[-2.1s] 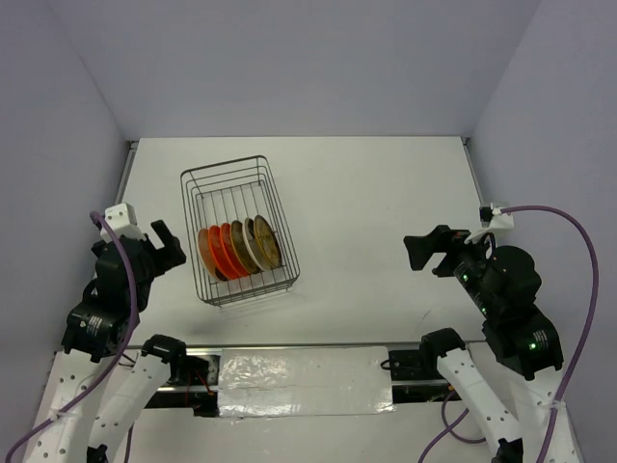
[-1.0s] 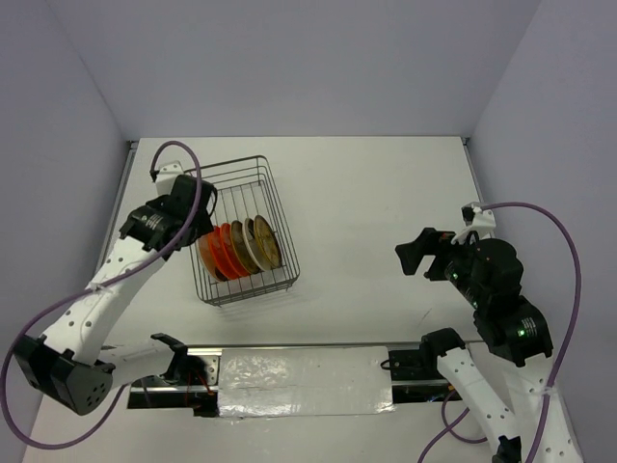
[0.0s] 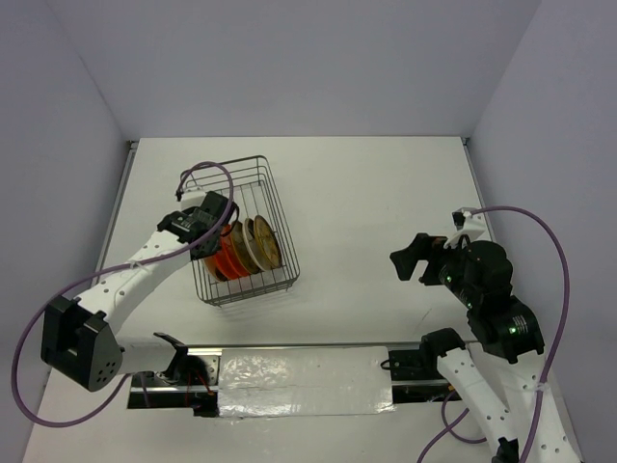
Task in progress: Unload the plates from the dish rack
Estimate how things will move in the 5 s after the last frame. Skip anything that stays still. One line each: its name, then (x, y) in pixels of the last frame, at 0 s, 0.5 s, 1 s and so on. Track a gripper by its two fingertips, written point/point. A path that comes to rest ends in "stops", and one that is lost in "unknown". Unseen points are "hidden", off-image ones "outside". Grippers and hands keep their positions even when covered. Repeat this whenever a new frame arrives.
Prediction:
cream plate with dark patch: (214, 255) (200, 229) (204, 209) (285, 212) (333, 198) (352, 203) stops
cream plate with dark patch: (256, 244) (258, 243) (259, 242) (259, 242) (259, 242) (259, 242) (259, 242) (260, 242) (258, 239) (252, 228) (256, 209)
robot's left gripper: (195, 250)/(200, 249) (189, 242)/(191, 242) (167, 203)/(169, 202) (262, 222)/(263, 222) (215, 228)/(246, 220) (184, 235)/(220, 228) (230, 219)/(257, 221) (238, 226)/(255, 227) (245, 235)/(248, 235) (234, 211)/(235, 211) (226, 195)/(227, 195)
robot's right gripper: (392, 253)/(424, 253) (391, 252)/(422, 252) (368, 234)/(392, 232) (291, 221)/(302, 219) (355, 188)/(357, 189) (354, 190)/(375, 206) (384, 214)/(413, 229) (363, 231)/(393, 240) (353, 235)/(383, 242) (351, 232)/(382, 238) (308, 217)/(329, 218)

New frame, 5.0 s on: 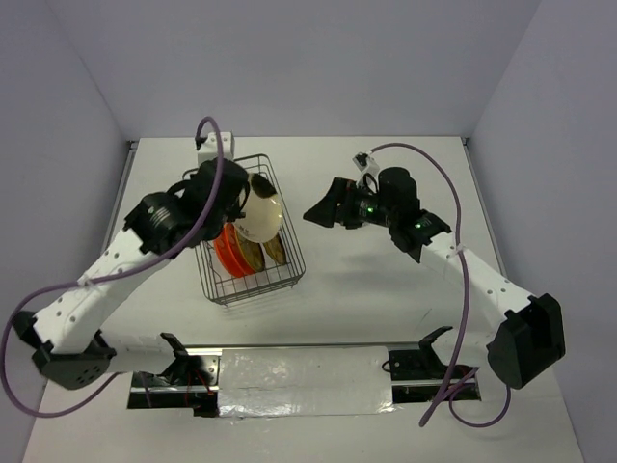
cream plate with dark patch: (256, 207) (301, 209) (354, 194) (353, 204) stops
yellow patterned plate: (273, 239) (273, 239) (273, 239) (273, 239) (273, 239) (272, 237) (267, 217) (267, 201) (328, 206) (397, 199) (417, 213)
robot's left gripper: (231, 198)/(231, 198) (249, 200)/(282, 201) (229, 224)/(265, 224) (229, 227)/(265, 229) (234, 228)/(269, 228) (256, 229)/(272, 229) (255, 224)/(256, 224) (241, 197)/(242, 196) (281, 207)/(294, 206) (249, 213)/(283, 212) (226, 215)/(263, 216)
robot's right gripper: (305, 215)/(325, 216) (301, 206)/(302, 206) (370, 195)/(371, 196) (361, 205)/(381, 215) (362, 208)/(392, 216) (365, 219)/(394, 222) (369, 219)/(398, 222) (329, 224)/(346, 219) (322, 218)/(322, 218) (416, 210)/(417, 212) (424, 208)/(431, 233)

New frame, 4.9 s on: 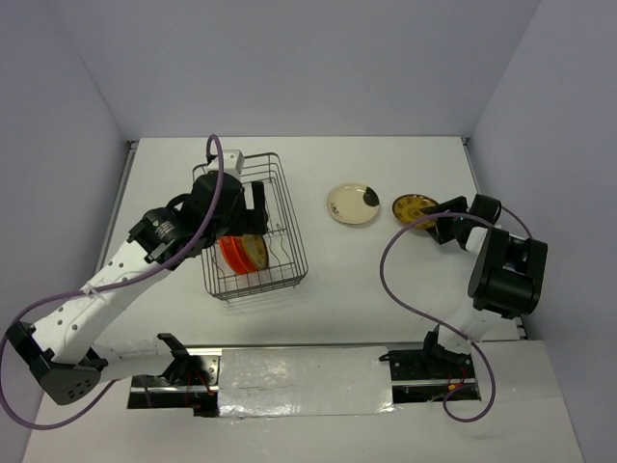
yellow patterned plate: (254, 244) (254, 244) (254, 244) (255, 244) (256, 230) (289, 216) (331, 212) (405, 202) (417, 212) stops
orange plate: (232, 248) (232, 248) (232, 248) (232, 248) (238, 245) (244, 243) stops
orange plate: (244, 246) (244, 246) (244, 246) (244, 246) (250, 244) (255, 241) stops
robot's left gripper: (230, 215)/(266, 216) (227, 216)/(263, 214) (236, 226)/(262, 223) (240, 233)/(246, 232) (237, 217)/(239, 217) (260, 201)/(262, 201) (275, 211)/(305, 212) (219, 216)/(255, 214) (212, 234)/(248, 236) (212, 235)/(248, 237) (212, 236)/(242, 233)
robot's right gripper: (423, 209)/(427, 226) (431, 210)/(449, 237) (410, 220)/(433, 238) (403, 224)/(426, 241) (399, 225)/(423, 243) (350, 221)/(366, 228) (330, 225)/(331, 226) (415, 204)/(417, 207) (418, 209)/(428, 224) (420, 218)/(441, 238) (357, 207)/(385, 215)

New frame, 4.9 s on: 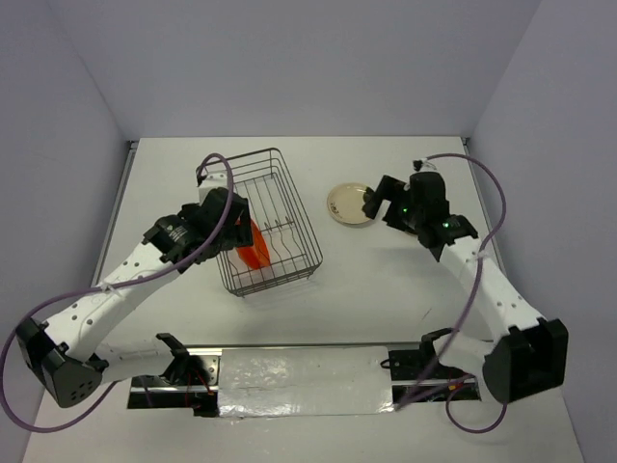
orange plate: (245, 243) (245, 243) (250, 242) (245, 243) (243, 244) (237, 245) (221, 219) (218, 199) (272, 218) (285, 219) (333, 236)
robot's left gripper: (210, 236)/(245, 233) (216, 233)/(231, 230) (220, 235)/(234, 231) (214, 223)/(230, 218) (228, 231)/(237, 228) (223, 238)/(225, 238) (202, 213)/(204, 213) (191, 193)/(194, 193) (254, 210)/(256, 211) (266, 204)/(268, 204) (229, 208)/(260, 204)
robot's right gripper: (367, 207)/(395, 218) (349, 229)/(377, 235) (347, 230)/(375, 234) (345, 235)/(373, 239) (345, 236)/(373, 240) (345, 239)/(372, 243) (339, 240)/(366, 244) (294, 229)/(311, 226) (274, 210)/(293, 209) (302, 206)/(317, 206) (360, 229)/(361, 229)

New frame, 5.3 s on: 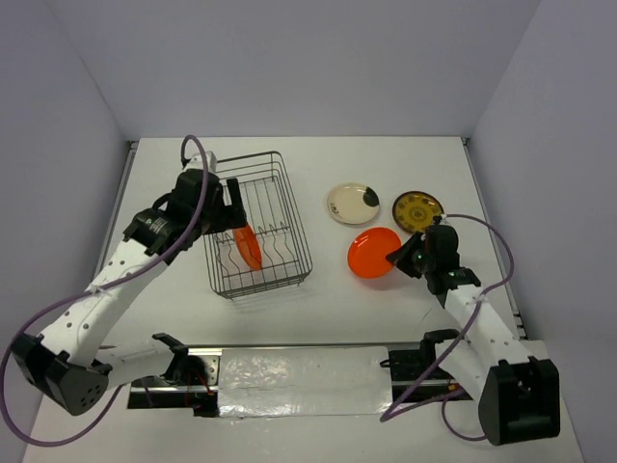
orange plate: (248, 243) (248, 243) (245, 238) (241, 232) (246, 217) (287, 223) (347, 229) (378, 254) (374, 262) stops
robot's left gripper: (210, 218)/(244, 213) (215, 229)/(248, 227) (226, 239)/(238, 238) (226, 229)/(228, 229) (210, 204)/(212, 204) (271, 218)/(273, 219) (237, 218)/(269, 215) (187, 236)/(224, 236) (169, 250)/(206, 247) (141, 253)/(179, 240) (128, 261)/(163, 245)
robot's right gripper: (388, 256)/(389, 257) (381, 261)/(399, 272) (390, 248)/(422, 261) (391, 248)/(424, 260) (342, 233)/(367, 236) (312, 229)/(321, 230) (373, 229)/(374, 229) (393, 258)/(403, 265) (374, 265)/(401, 277) (411, 221)/(446, 229) (456, 251)/(498, 260)

